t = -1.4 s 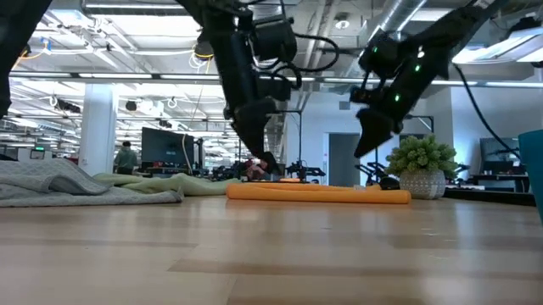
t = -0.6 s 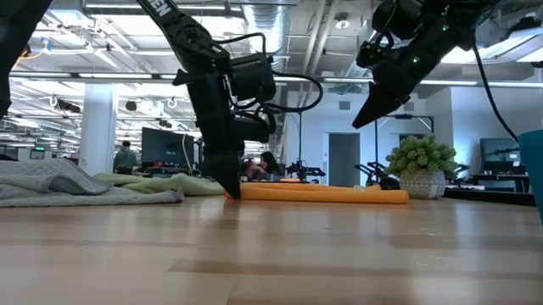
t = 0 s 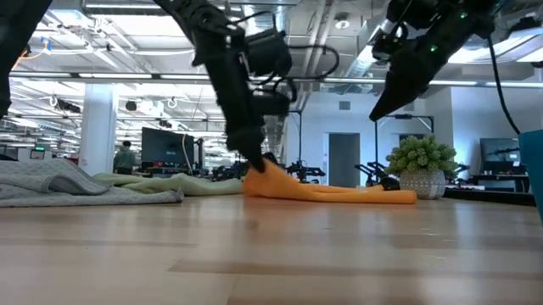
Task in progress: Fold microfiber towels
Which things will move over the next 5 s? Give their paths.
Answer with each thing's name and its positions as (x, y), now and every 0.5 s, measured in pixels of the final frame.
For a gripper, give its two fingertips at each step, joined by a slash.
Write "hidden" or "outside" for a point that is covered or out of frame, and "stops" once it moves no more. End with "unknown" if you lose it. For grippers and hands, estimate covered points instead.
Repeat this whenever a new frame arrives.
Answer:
orange microfiber towel: (321, 187) (333, 183) (346, 178) (363, 178) (384, 182) (384, 182) (385, 186) (388, 193) stops
robot's left gripper: (263, 170)/(263, 170) (317, 133)/(317, 133) (342, 137)/(342, 137) (379, 143)/(379, 143) (386, 149)/(386, 149) (388, 150)/(388, 150) (387, 148)/(388, 152) (370, 130)/(373, 135) (333, 77)/(334, 78) (318, 68)/(319, 69) (317, 69)/(317, 70)
robot's right gripper: (371, 118)/(371, 119) (382, 115)/(381, 116) (390, 112)/(390, 114) (397, 113)/(397, 114) (408, 121)/(408, 122) (416, 147)/(417, 148) (415, 146)/(416, 146) (413, 145)/(417, 147) (418, 171)/(426, 171) (414, 187)/(423, 186) (414, 188)/(421, 189)

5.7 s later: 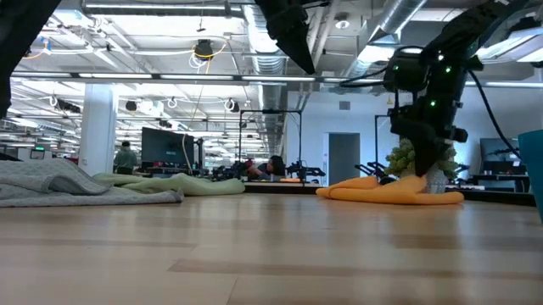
orange microfiber towel: (390, 191) (422, 187) (436, 189) (439, 192) (440, 192) (440, 192) (440, 192) (440, 192) (444, 190) (461, 181) (491, 173)
robot's left gripper: (313, 72)/(313, 73) (313, 72)/(313, 73) (312, 72)/(312, 73) (310, 74)/(309, 75) (306, 76)/(306, 76) (303, 77)/(302, 78) (302, 78)/(302, 78) (301, 79)/(300, 79) (299, 79)/(299, 80) (298, 75)/(299, 74) (304, 55)/(306, 52)
robot's right gripper: (419, 174)/(419, 174) (453, 163)/(453, 163) (472, 172)/(472, 171) (469, 182)/(473, 179) (462, 172)/(474, 166) (444, 173)/(450, 168) (450, 194)/(454, 187) (451, 206)/(452, 199) (451, 203)/(451, 202) (487, 168)/(487, 167) outside

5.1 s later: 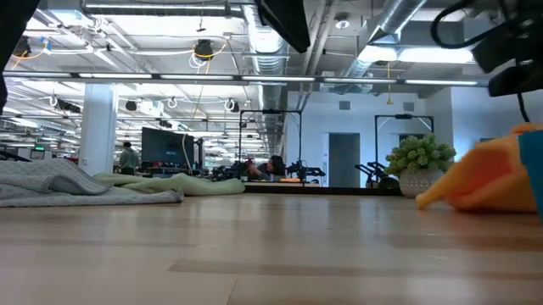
orange microfiber towel: (498, 172) (531, 143) (529, 130) (535, 126) (535, 126) (535, 125) (535, 125) hidden hidden hidden hidden
robot's left gripper: (304, 52)/(307, 48) (305, 42)/(308, 36) (307, 35)/(308, 28) outside outside outside outside outside outside (247, 13)/outside (192, 27)/(187, 22)
robot's right gripper: outside outside outside outside outside outside outside outside outside outside outside/(501, 22)

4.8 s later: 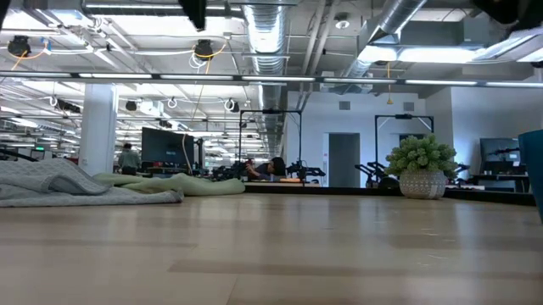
gray waffle-weave towel: (68, 186) (68, 186) (68, 186) (68, 186) (68, 185) (67, 184) (67, 183) (79, 163) (99, 130) (115, 110) (122, 107)
robot's left gripper: (199, 30)/(193, 24) (190, 18)/(185, 15) (116, 88)/(116, 94) (93, 152)/(101, 162) (65, 178)/(72, 189) (59, 182)/(67, 194) (56, 188)/(57, 189) (128, 125)/(128, 125) (166, 52)/(166, 52) outside outside
robot's right gripper: outside/(531, 23) (508, 9)/(468, 31) (464, 13)/(436, 31) (416, 21)/(401, 37) (381, 32)/(374, 45) (381, 34)/(373, 46) (386, 53)/(378, 62) (373, 36)/(363, 45) (284, 39)/(281, 41) (224, 38)/(231, 38) (216, 32)/(221, 35)

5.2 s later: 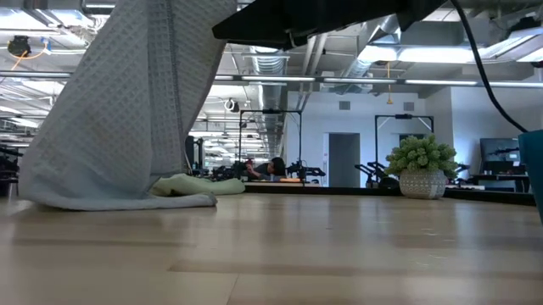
gray waffle-weave towel: (125, 107) (152, 109) (167, 113) (172, 113) (175, 113) (177, 113) (181, 112) (187, 111) (193, 111) (214, 109) (247, 107)
robot's right gripper: (215, 34)/(220, 38) (218, 44)/(222, 46) (234, 53)/(232, 52) (244, 47)/(241, 42) (231, 47)/(232, 44) (223, 52)/(223, 52) (222, 52)/(222, 54) (223, 53)/(222, 56) (232, 75)/(232, 76) (284, 53)/(284, 53) (345, 8)/(345, 8)

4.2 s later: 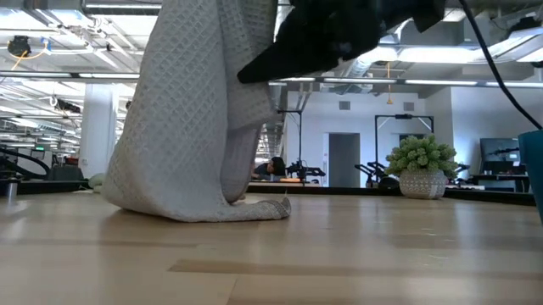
gray waffle-weave towel: (195, 111) (227, 108) (260, 106) (292, 103) (297, 112) (301, 121) (301, 148) (295, 171) (285, 193) (278, 206) (277, 206)
robot's left gripper: outside outside (234, 2)/(234, 2) (240, 4)/(240, 4) (239, 21)/(239, 21) (214, 56)/(214, 56) (192, 117)/(192, 117) (169, 140)/(169, 140) (158, 145)/(159, 145) (162, 143)/(166, 144) (166, 196)/(161, 202)
robot's right gripper: (242, 78)/(242, 78) (314, 33)/(314, 33) (349, 0)/(349, 0) outside (354, 17)/(354, 17) (360, 50)/(360, 50) (385, 107)/(385, 107) (384, 126)/(384, 126) (390, 128)/(383, 129) (394, 128)/(376, 129) (380, 129)/(367, 131)

